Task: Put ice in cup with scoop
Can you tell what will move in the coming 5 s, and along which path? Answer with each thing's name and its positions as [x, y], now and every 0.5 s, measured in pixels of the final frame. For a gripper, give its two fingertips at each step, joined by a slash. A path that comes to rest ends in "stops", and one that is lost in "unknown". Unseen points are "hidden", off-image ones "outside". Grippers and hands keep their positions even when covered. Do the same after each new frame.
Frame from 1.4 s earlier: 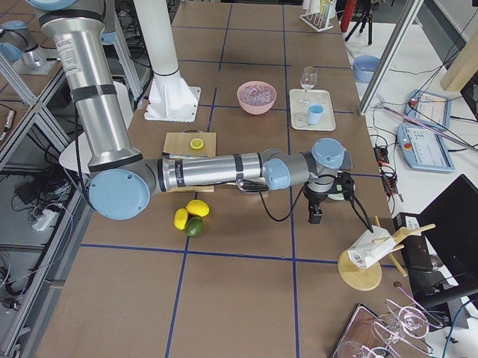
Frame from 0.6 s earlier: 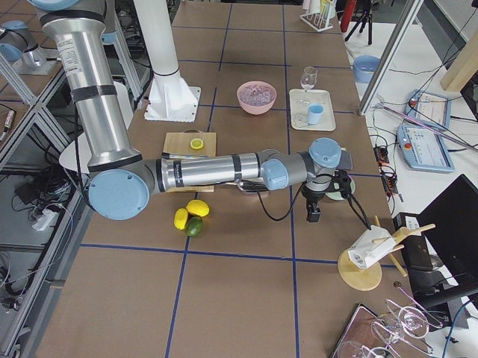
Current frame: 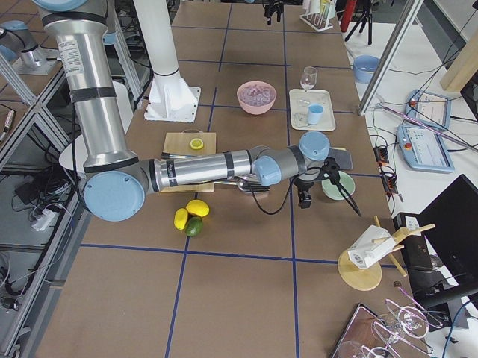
robot's left gripper: [278, 23]/[269, 26] [271, 46]/[259, 46] [267, 64]/[253, 64] [259, 82]/[244, 80] [262, 86]/[247, 86] stops
robot's right gripper: [296, 182]/[301, 204] [279, 163]/[282, 184] [263, 161]/[264, 181] [252, 164]/[252, 183] [244, 164]/[244, 183] [235, 166]/[233, 184] [228, 172]/[225, 189] [227, 172]/[224, 189] [228, 173]/[225, 189] [226, 176]/[224, 191] [225, 182]/[224, 188]

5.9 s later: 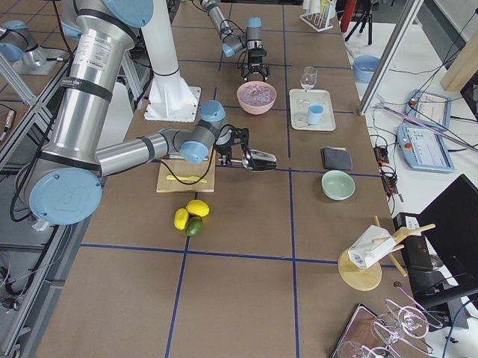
metal scoop: [253, 160] [253, 139] [257, 113] [254, 102] [247, 97] [241, 94] [238, 95] [244, 94] [249, 93] stops
robot's right gripper: [230, 161]/[230, 165] [230, 143]/[231, 148] [236, 120]/[237, 123] [234, 98]/[236, 101] [229, 96]/[231, 99] [225, 98]/[229, 100] [227, 99]/[231, 100] [236, 99]/[240, 100] [238, 94]/[242, 95] stops

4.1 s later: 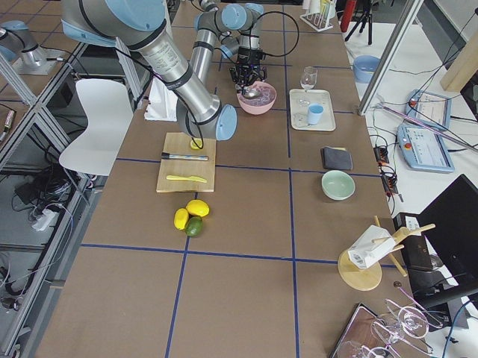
robot's right gripper: [238, 94]/[242, 95] [240, 95]/[244, 96] [239, 98]/[243, 99] [239, 98]/[243, 99] [239, 99]/[243, 99] [240, 103]/[244, 104] [240, 110]/[244, 111] [241, 112]/[245, 113] stops

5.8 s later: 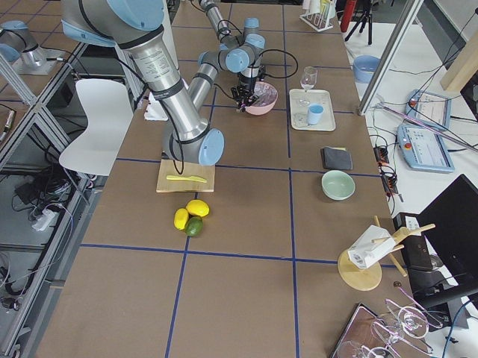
metal scoop: [254, 95] [253, 89] [261, 92] [271, 96] [282, 100] [293, 102] [296, 102] stops
robot's right gripper: [239, 110]/[243, 111] [237, 104]/[240, 106] [240, 103]/[243, 106] [249, 104]/[251, 107] [259, 106]/[261, 109] [272, 107]/[273, 110] [276, 111]/[278, 113] [279, 108]/[281, 110] stops

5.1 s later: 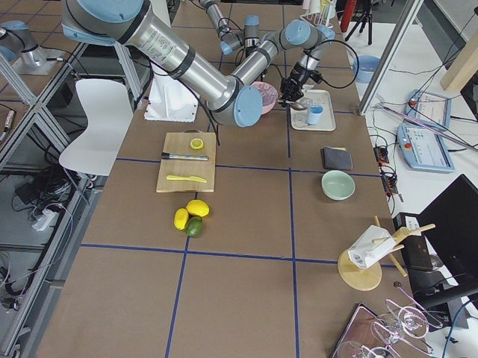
metal scoop: [297, 104] [297, 104] [297, 103] [297, 102] [294, 114] [286, 128] [275, 145] [264, 161] [260, 168] [256, 174] [255, 175]
robot's left gripper: [262, 83]/[246, 84] [262, 83]/[246, 83] [262, 83]/[246, 83] [261, 82]/[246, 83] [263, 81]/[248, 82] [269, 77]/[254, 79] [273, 74]/[258, 76] stops
robot's right gripper: [280, 104]/[282, 107] [279, 103]/[282, 105] [279, 104]/[282, 106] [280, 103]/[282, 105] [273, 114]/[275, 117] [261, 134]/[262, 137] [248, 148]/[248, 152] [239, 164]/[239, 167] [233, 174]/[233, 177] stops

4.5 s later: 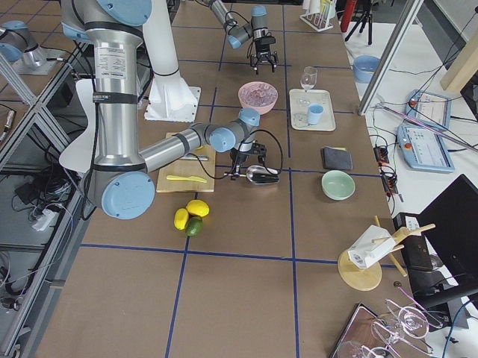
robot's left gripper: [273, 73]/[259, 75] [273, 73]/[259, 75] [273, 73]/[258, 75] [273, 73]/[259, 75] [276, 68]/[261, 71] [279, 45]/[266, 50] [282, 18]/[272, 26] [277, 0]/[271, 7] outside/[262, 3] stops
robot's right gripper: [233, 176]/[233, 180] [232, 177]/[232, 180] [231, 177]/[231, 181] [232, 171]/[231, 182] [233, 162]/[232, 177] [247, 161]/[244, 177] [263, 169]/[261, 186] [277, 184]/[278, 203] [281, 190]/[282, 210] [281, 194]/[283, 213] [285, 199]/[287, 219]

